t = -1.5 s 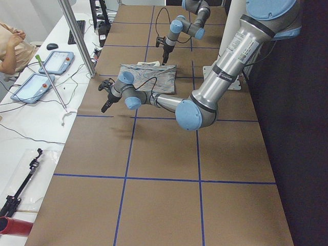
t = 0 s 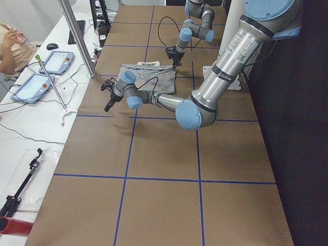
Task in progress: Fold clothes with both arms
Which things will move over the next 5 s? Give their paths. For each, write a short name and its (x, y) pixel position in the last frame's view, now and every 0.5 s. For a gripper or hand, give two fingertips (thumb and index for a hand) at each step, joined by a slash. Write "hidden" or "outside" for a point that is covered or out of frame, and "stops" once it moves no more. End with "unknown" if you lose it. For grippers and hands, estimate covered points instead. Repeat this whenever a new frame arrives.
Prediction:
human hand on the left: (13, 31)/(17, 33) (16, 34)/(20, 36) (18, 37)/(22, 39) (18, 38)/(22, 40) (15, 36)/(20, 38) (13, 34)/(17, 36) (10, 33)/(14, 35) stops
robot's left gripper: (106, 111)/(113, 103) (107, 111)/(114, 103) (107, 111)/(114, 103) (107, 111)/(114, 102) (108, 110)/(114, 102) (108, 109)/(115, 101) (108, 109)/(115, 101) (108, 109)/(115, 101) (109, 109)/(116, 101) (110, 108)/(116, 99) (120, 103)/(126, 93)
robot's right gripper: (175, 68)/(174, 66) (173, 63)/(173, 63) (177, 60)/(177, 60) (177, 61)/(175, 56) (169, 63)/(168, 58) (168, 64)/(168, 61) (168, 65)/(168, 62) (169, 63)/(169, 63) (171, 60)/(171, 60) (171, 62)/(170, 58) (171, 59)/(170, 53)

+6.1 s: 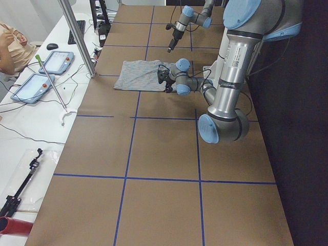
robot's left gripper: (164, 91)/(163, 81) (166, 90)/(165, 84) (171, 91)/(170, 85) (173, 92)/(172, 86) (176, 92)/(175, 86) (179, 92)/(178, 86) (179, 91)/(178, 85) (179, 91)/(177, 85) (178, 92)/(176, 86) stops

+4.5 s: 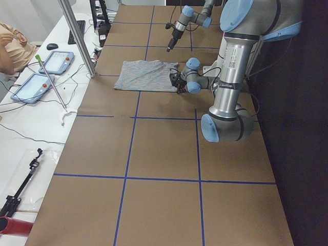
robot's left gripper: (178, 92)/(176, 87) (177, 91)/(176, 88) (177, 90)/(176, 89) (176, 89)/(176, 89) (176, 88)/(176, 88) (176, 88)/(176, 88) (176, 88)/(176, 88) (176, 88)/(176, 88) (176, 88)/(176, 88) (176, 88)/(176, 88) (178, 78)/(178, 78)
robot's right gripper: (168, 52)/(171, 50) (168, 52)/(171, 50) (167, 52)/(171, 50) (168, 58)/(172, 55) (168, 64)/(173, 61) (169, 65)/(172, 62) (168, 69)/(172, 65) (170, 69)/(173, 65) (171, 69)/(174, 66) (172, 67)/(172, 67) (174, 58)/(174, 57)

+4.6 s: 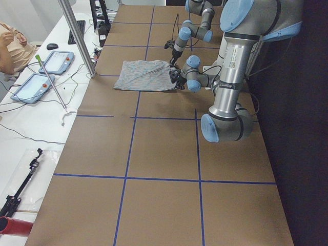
striped shirt: (148, 76) (152, 75) (156, 74) (159, 73) (157, 74) stops
robot's left gripper: (176, 87)/(176, 87) (180, 74)/(180, 74) (184, 66)/(184, 66) (165, 68)/(165, 68) (151, 73)/(151, 73) (147, 79)/(147, 78) (146, 82)/(146, 82) (144, 83)/(146, 76) stops
robot's right gripper: (172, 66)/(172, 66) (176, 53)/(176, 53) (180, 47)/(180, 47) (171, 53)/(171, 53) (160, 57)/(160, 57) (152, 61)/(152, 61) (150, 61)/(150, 61) (147, 64)/(151, 59) (155, 70)/(157, 63) (158, 72)/(158, 64) (151, 70)/(151, 61)

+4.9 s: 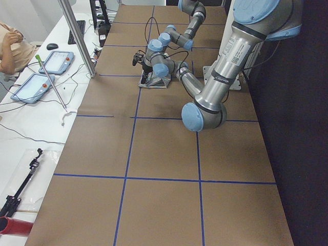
robot's left gripper: (142, 84)/(146, 74) (142, 83)/(146, 74) (148, 83)/(150, 73) (159, 81)/(160, 71) (157, 82)/(157, 73) (156, 83)/(157, 76) (160, 82)/(161, 77) (163, 80)/(163, 79) (163, 82)/(163, 82) (165, 87)/(165, 87) (161, 88)/(162, 82)
robot's right gripper: (153, 70)/(153, 62) (138, 63)/(140, 55) (132, 58)/(135, 51) (132, 56)/(134, 49) (132, 55)/(135, 48) stops

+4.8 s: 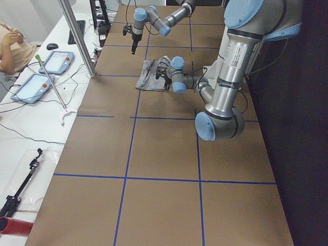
robot's left gripper: (165, 87)/(165, 85) (155, 86)/(157, 77) (146, 85)/(148, 76) (147, 88)/(148, 80) (145, 88)/(147, 80) (134, 92)/(137, 84) (127, 88)/(130, 80) (127, 77)/(133, 69) (113, 92)/(124, 85) (118, 130)/(128, 119) (125, 172)/(129, 155)
robot's right gripper: (133, 55)/(136, 48) (134, 55)/(136, 48) (134, 55)/(137, 48) (135, 55)/(137, 48) (134, 55)/(137, 48) (135, 55)/(137, 48) (135, 55)/(137, 48) (135, 44)/(136, 37) (141, 18)/(140, 13) (159, 12)/(159, 7) (167, 9)/(167, 5)

